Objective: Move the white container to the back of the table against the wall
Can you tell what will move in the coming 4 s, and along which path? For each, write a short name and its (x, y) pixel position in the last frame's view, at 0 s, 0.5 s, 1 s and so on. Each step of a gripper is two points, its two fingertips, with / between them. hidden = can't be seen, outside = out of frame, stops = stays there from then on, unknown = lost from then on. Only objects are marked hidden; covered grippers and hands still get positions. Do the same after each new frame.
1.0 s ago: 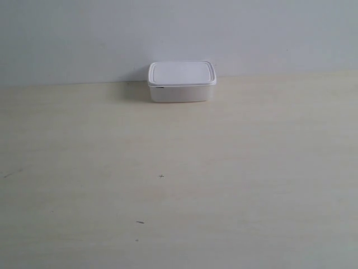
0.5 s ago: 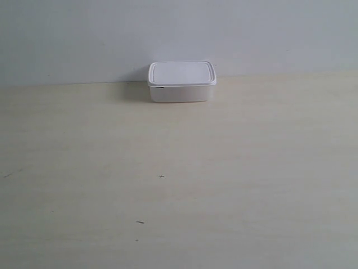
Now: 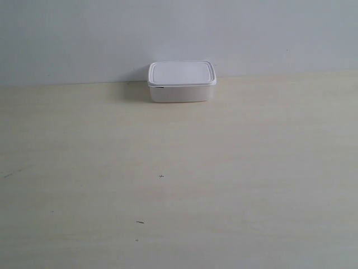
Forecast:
robot's right gripper: outside (215, 41)/outside outside stops

